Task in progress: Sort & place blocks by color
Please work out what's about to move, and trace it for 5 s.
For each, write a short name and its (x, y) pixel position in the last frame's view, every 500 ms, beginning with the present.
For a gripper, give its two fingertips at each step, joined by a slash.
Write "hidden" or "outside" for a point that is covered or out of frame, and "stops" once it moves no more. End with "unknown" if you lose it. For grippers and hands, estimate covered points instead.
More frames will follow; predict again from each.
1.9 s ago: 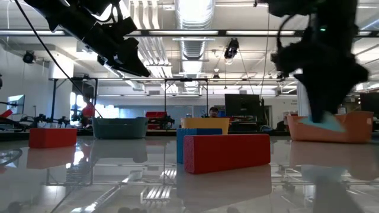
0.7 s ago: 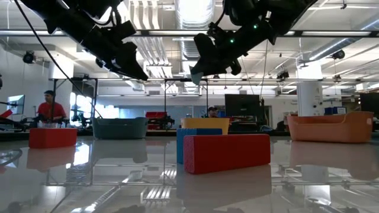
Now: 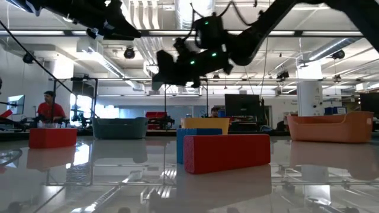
light teal block: (157, 83) (137, 106) hidden hidden hidden hidden hidden hidden hidden hidden hidden
red rectangular block: (53, 138) (53, 138) (53, 138) (53, 138) (53, 138) (53, 138) (53, 138) (60, 135) (73, 129) (86, 123) (139, 89)
robot's left gripper: (133, 38)/(139, 36) (128, 39)/(134, 37) (129, 43)/(135, 40) (133, 58)/(139, 50) (81, 111)/(93, 109) (67, 126)/(80, 128) (49, 119)/(62, 119) (36, 130)/(50, 132) (46, 143)/(58, 145) (65, 139)/(68, 139) (148, 92)/(149, 91)
robot's right gripper: (156, 79)/(161, 81) (137, 101)/(143, 102) (140, 98)/(149, 100) (170, 78)/(176, 79) (193, 57)/(197, 61) (204, 55)/(208, 59) (204, 56)/(208, 60) (204, 55)/(208, 60) (204, 55)/(208, 60) (206, 60)/(210, 64) (206, 58)/(208, 65)

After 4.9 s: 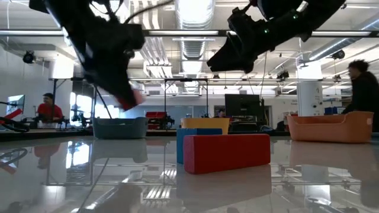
red rectangular block: (129, 99) (179, 52) (188, 37) (187, 36) (187, 36) (196, 61) (202, 78) (203, 99) hidden hidden hidden
robot's left gripper: (129, 106)/(131, 105) (178, 61)/(176, 63) (187, 46)/(186, 48) (186, 46)/(185, 48) (187, 44)/(185, 47) (184, 45)/(180, 50) (156, 29)/(152, 31) (140, 27)/(139, 27) (140, 30)/(139, 30) (140, 31)/(139, 31) (139, 33)/(139, 31)
robot's right gripper: (208, 64)/(211, 69) (212, 21)/(207, 37) (189, 11)/(183, 32) (180, 14)/(175, 32) (180, 21)/(177, 30) (186, 40)/(183, 49) (201, 84)/(204, 85) (196, 88)/(200, 88) (196, 113)/(203, 112) (201, 87)/(208, 89) (200, 49)/(202, 56)

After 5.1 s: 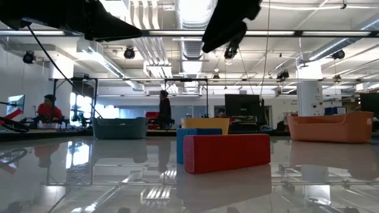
blue block: (199, 146) (199, 146) (199, 146) (196, 146) (189, 142) (188, 144) (188, 145) (189, 144) (212, 120) (265, 105) (309, 99)
robot's right gripper: (205, 43)/(205, 51) (200, 35)/(197, 49) (202, 84)/(192, 92) (191, 123)/(179, 127) (187, 125)/(177, 128) (180, 108)/(175, 113) (191, 130)/(185, 132) (181, 138)/(178, 139) (184, 127)/(183, 127) (262, 105)/(262, 103) (303, 101)/(306, 99)

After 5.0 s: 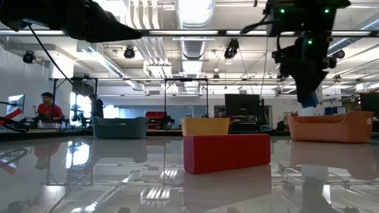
blue block: (309, 99) (310, 110) hidden hidden hidden hidden hidden hidden hidden hidden hidden
robot's left gripper: (140, 36)/(139, 36) (140, 38)/(140, 33) (149, 51)/(150, 37) (158, 71)/(163, 58) (171, 87)/(177, 74) (167, 96)/(175, 82) (165, 99)/(172, 86) (165, 98)/(173, 86) (166, 98)/(174, 85) (166, 98)/(173, 86) (165, 99)/(171, 88)
robot's right gripper: (303, 101)/(306, 99) (303, 111)/(309, 108) (299, 109)/(306, 105) (278, 95)/(283, 93) (262, 85)/(267, 85) (262, 85)/(267, 84) (261, 85)/(266, 84) (252, 73)/(253, 75) (251, 51)/(244, 57) (267, 63)/(246, 71) (260, 86)/(218, 89)

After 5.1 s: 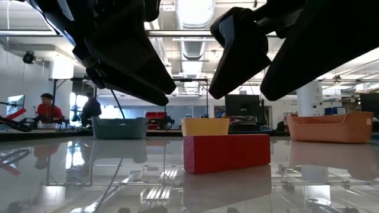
long red block: (227, 153) (225, 153) (221, 129) (220, 38) (209, 2) (204, 6) (199, 9) (197, 49) (189, 79) hidden hidden
robot's left gripper: (164, 99)/(171, 89) (164, 97)/(168, 88) (169, 60)/(167, 47) (169, 19)/(164, 7) outside outside outside (197, 32)/(199, 31) (189, 69)/(191, 69) (196, 92)/(198, 92) (192, 94)/(201, 95)
robot's right gripper: (259, 87)/(214, 92) (227, 145)/(208, 138) (219, 135)/(215, 134) (202, 24)/(201, 25) outside outside (186, 3)/(186, 6) (208, 13)/(209, 18) (245, 2)/(243, 8) (247, 7)/(245, 12) (247, 7)/(245, 12)

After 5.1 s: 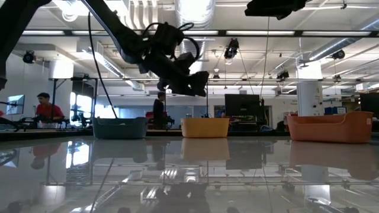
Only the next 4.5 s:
small red rounded block: hidden hidden hidden hidden hidden hidden (371, 121) (219, 80) (202, 96) hidden
robot's left gripper: (193, 93)/(202, 94) (193, 61)/(201, 60) (156, 71)/(159, 65) (152, 72)/(154, 65) (152, 73)/(153, 67) (152, 73)/(153, 67) (153, 72)/(154, 67) (155, 70)/(156, 64) stops
robot's right gripper: (247, 8)/(245, 13) (247, 11)/(246, 17) (249, 26)/(248, 37) outside outside outside outside (224, 88)/(225, 87) (202, 100)/(205, 101) (200, 102)/(207, 104)

